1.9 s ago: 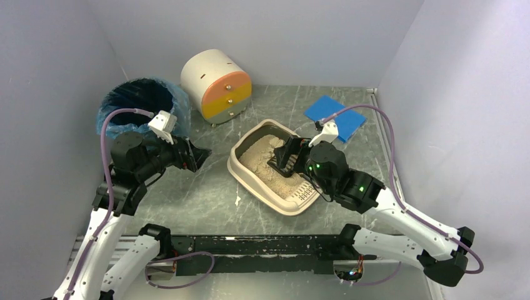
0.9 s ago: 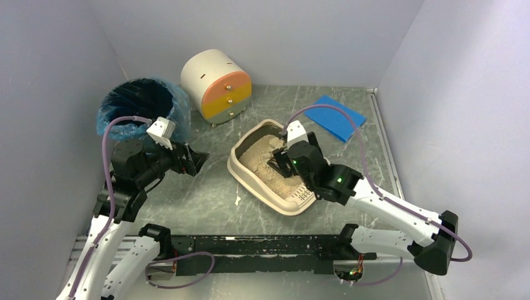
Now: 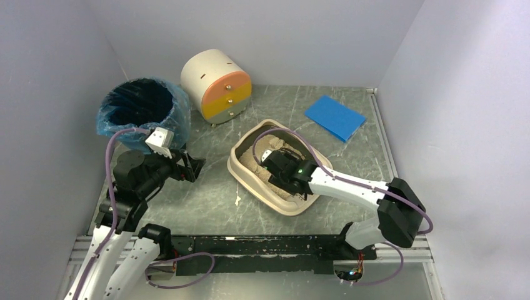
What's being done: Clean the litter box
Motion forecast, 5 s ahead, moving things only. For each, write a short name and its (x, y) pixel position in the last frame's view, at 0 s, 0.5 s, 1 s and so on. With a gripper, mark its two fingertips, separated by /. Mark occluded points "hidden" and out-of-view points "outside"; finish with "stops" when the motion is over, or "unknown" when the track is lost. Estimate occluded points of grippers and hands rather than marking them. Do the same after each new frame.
black slotted litter scoop: (290, 167) (290, 167) (290, 166) (282, 160) (284, 148) (278, 148) (277, 148) (273, 160) (271, 163) (270, 154) (269, 145)
robot's left gripper: (184, 151)/(205, 159) (184, 152)/(205, 159) (185, 152)/(205, 159) (187, 140)/(206, 145) (210, 125)/(222, 132) (236, 129)/(242, 130) (247, 125)/(255, 130) (247, 114)/(255, 137) (256, 138)/(256, 145) (253, 137)/(253, 137) (246, 139)/(246, 139)
robot's right gripper: (293, 183)/(302, 169) (295, 179)/(303, 168) (298, 172)/(301, 168) (289, 167)/(292, 164) (286, 152)/(290, 151) (279, 156)/(280, 156) (280, 158)/(280, 158) (275, 174)/(274, 174) (274, 177)/(273, 177) (272, 162)/(277, 157) (285, 159)/(290, 146)

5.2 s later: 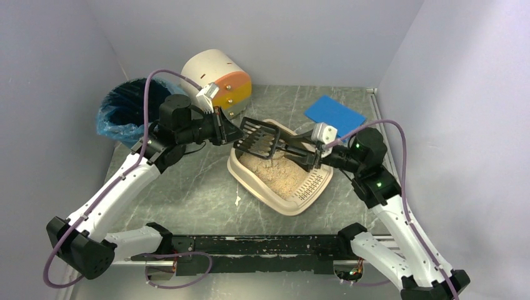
black slotted litter scoop: (268, 143) (270, 144) (275, 147) (285, 143) (293, 141) (290, 144) (287, 149) (288, 154) (290, 159) (283, 157) (281, 156)
robot's left gripper: (247, 135)/(247, 135) (248, 146)/(248, 146) (247, 146)/(250, 145) (233, 142)/(248, 142) (211, 139)/(230, 144) (190, 149)/(212, 154) (188, 151)/(209, 160) (185, 150)/(207, 159) (180, 149)/(203, 157) stops
robot's right gripper: (284, 154)/(289, 138) (287, 153)/(293, 140) (290, 156)/(292, 151) (305, 156)/(307, 152) (307, 156)/(310, 154) (303, 151)/(307, 148) (296, 158)/(300, 155) (301, 163)/(304, 160) (301, 167)/(304, 163) (294, 166)/(297, 164) (288, 166)/(292, 164)

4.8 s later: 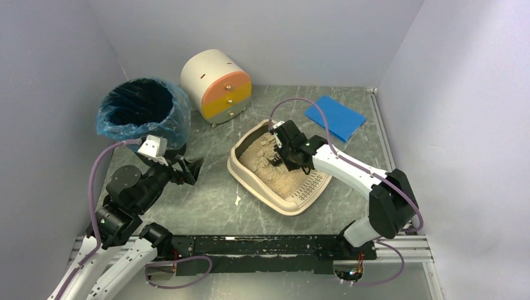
black slotted litter scoop: (282, 156) (279, 155) (280, 153) (283, 157) (288, 150) (287, 150) (288, 143) (284, 141) (282, 138) (283, 143) (279, 151)
beige litter clump: (267, 146) (267, 143) (267, 143) (270, 144) (276, 136) (279, 138) (281, 130) (276, 127) (275, 124) (276, 132) (273, 143)
robot's right gripper: (289, 164)/(292, 162) (285, 165)/(289, 163) (287, 164)/(291, 162) (290, 171)/(293, 169) (294, 165)/(298, 163) (294, 165)/(298, 163) (295, 159)/(299, 156) (296, 154)/(300, 151) (291, 154)/(295, 152) (291, 158)/(295, 155) (289, 163)/(292, 160)

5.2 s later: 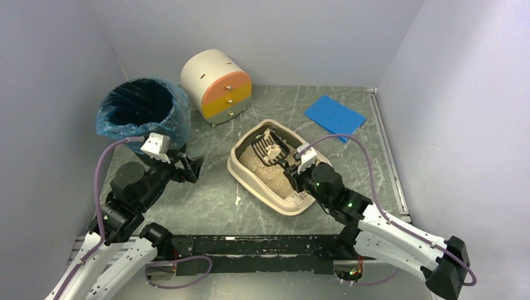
robot's left gripper: (180, 149)/(203, 156) (180, 149)/(203, 156) (180, 149)/(203, 156) (180, 149)/(203, 156) (180, 149)/(203, 156) (180, 149)/(203, 156) (178, 149)/(202, 154) (159, 123)/(187, 119) (129, 118)/(159, 107) (115, 133)/(139, 121) (122, 139)/(146, 126)

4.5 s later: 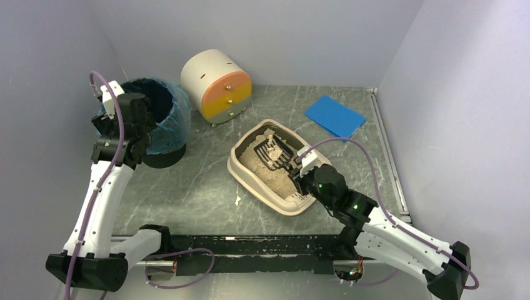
black slotted litter scoop: (280, 159) (279, 159) (277, 159) (275, 157) (273, 148) (271, 138) (254, 118) (225, 95) (192, 87) (170, 93) (160, 95)
black bin with blue liner: (144, 122) (144, 122) (144, 122) (144, 122) (148, 119) (153, 115) stops
beige litter clump: (274, 152) (272, 152) (270, 151) (268, 149) (266, 139) (263, 128) (245, 111) (216, 89) (185, 82) (162, 90) (157, 95)
robot's left gripper: (116, 134)/(140, 121) (122, 139)/(146, 125) (122, 130)/(144, 114) (122, 137)/(142, 120) (129, 137)/(145, 123) (136, 133)/(149, 123) (139, 129)/(151, 120) (129, 129)/(148, 112) (103, 113)/(118, 90) (80, 111)/(91, 85) (79, 103)/(90, 77)
robot's right gripper: (290, 174)/(294, 171) (287, 177)/(290, 174) (289, 174)/(292, 172) (287, 173)/(290, 170) (287, 155)/(291, 152) (286, 156)/(290, 153) (273, 133)/(277, 129) (241, 110)/(245, 106) (211, 101)/(214, 97) (187, 102)/(188, 97) (178, 96)/(177, 93)

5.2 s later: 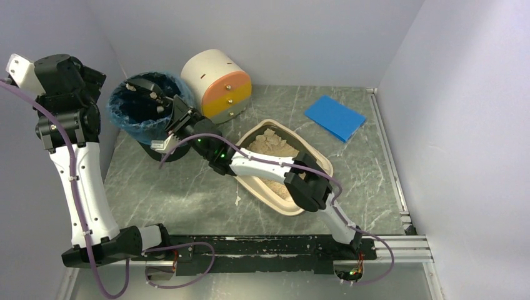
black slotted litter scoop: (156, 96) (152, 94) (154, 96) (154, 94) (157, 95) (167, 89) (184, 95) (205, 96) (231, 104) (254, 126) (262, 140)
black bin with blue liner: (152, 115) (152, 115) (155, 115) (156, 115) (155, 115) (156, 115) (156, 115) (154, 115) (157, 118) (164, 124) (165, 128)
beige litter clump: (155, 97) (150, 90) (152, 94) (151, 96) (154, 108) hidden hidden hidden hidden hidden hidden
robot's left gripper: (79, 101)/(92, 75) (95, 103)/(107, 80) (112, 105)/(122, 84) (117, 104)/(124, 85) (116, 103)/(123, 84) (111, 97)/(121, 78) (119, 127)/(131, 108) (124, 136)/(137, 118) (134, 132)/(137, 127) (137, 132)/(137, 131) (131, 141)/(141, 131)
robot's right gripper: (176, 100)/(174, 98) (173, 96)/(171, 95) (174, 99)/(172, 98) (177, 94)/(175, 93) (179, 96)/(177, 94) (187, 87)/(185, 85) (207, 103)/(207, 99) (218, 112)/(220, 107) (248, 120)/(251, 116) (271, 142)/(275, 138) (276, 157)/(280, 153)

